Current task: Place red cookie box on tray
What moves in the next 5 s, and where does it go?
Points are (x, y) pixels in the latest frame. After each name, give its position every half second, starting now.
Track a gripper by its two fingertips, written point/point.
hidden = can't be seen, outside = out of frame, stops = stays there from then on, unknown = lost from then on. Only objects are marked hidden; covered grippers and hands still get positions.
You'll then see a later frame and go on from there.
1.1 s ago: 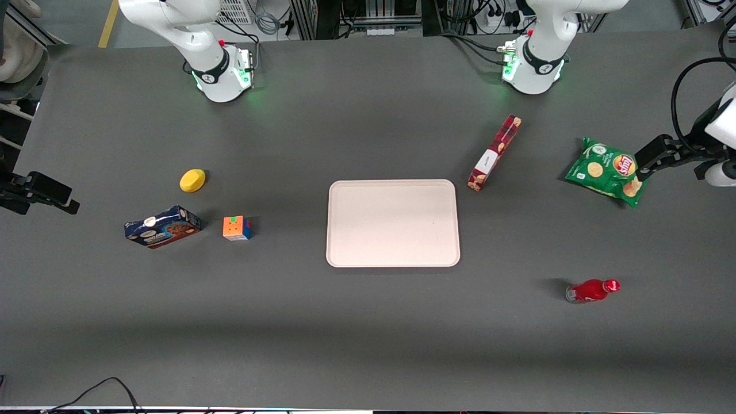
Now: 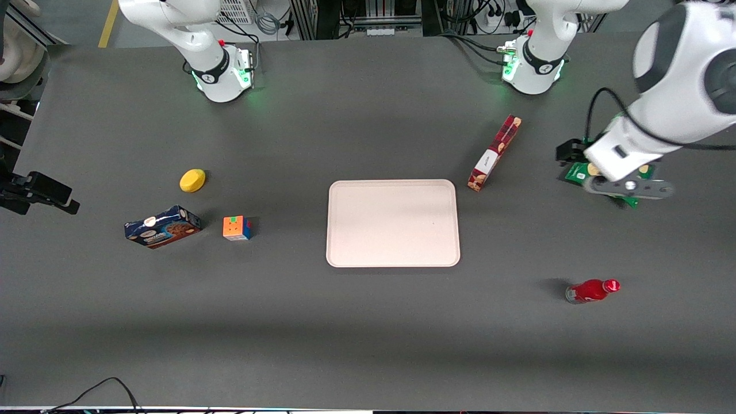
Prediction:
red cookie box: (495, 153) (495, 153) (495, 153) (495, 153) (495, 153) (495, 153) (495, 154) (499, 156) (499, 156) (496, 159) (484, 174)
right gripper: (559, 155)/(578, 164) (522, 151)/(544, 160) (496, 152)/(518, 161) (482, 151)/(504, 159) (480, 149)/(501, 158) (482, 151)/(501, 160) (485, 152)/(501, 160) (492, 155)/(506, 162) (491, 156)/(505, 162) (487, 158)/(504, 164) (475, 173)/(494, 178)

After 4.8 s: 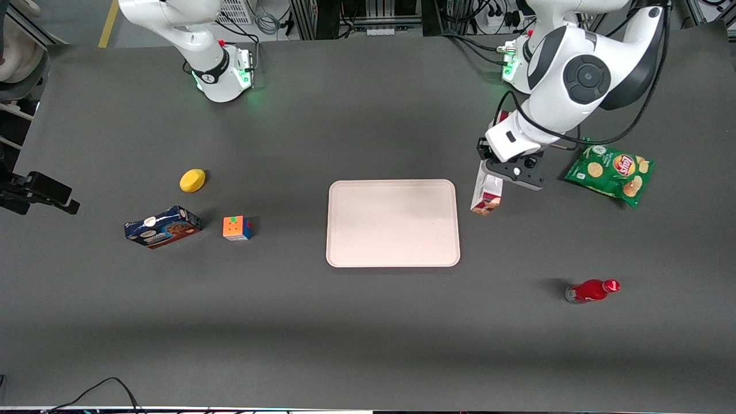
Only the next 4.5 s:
red cookie box: (493, 163) (470, 190) (445, 214) (440, 219) stops
right gripper: (484, 161)/(503, 167) (460, 192)/(479, 196) (437, 219)/(453, 220) (433, 225)/(448, 226) (432, 226)/(448, 228) (427, 227)/(449, 228) (443, 230)/(468, 232) (532, 221)/(554, 225) (610, 177)/(623, 187) (634, 152)/(642, 164)

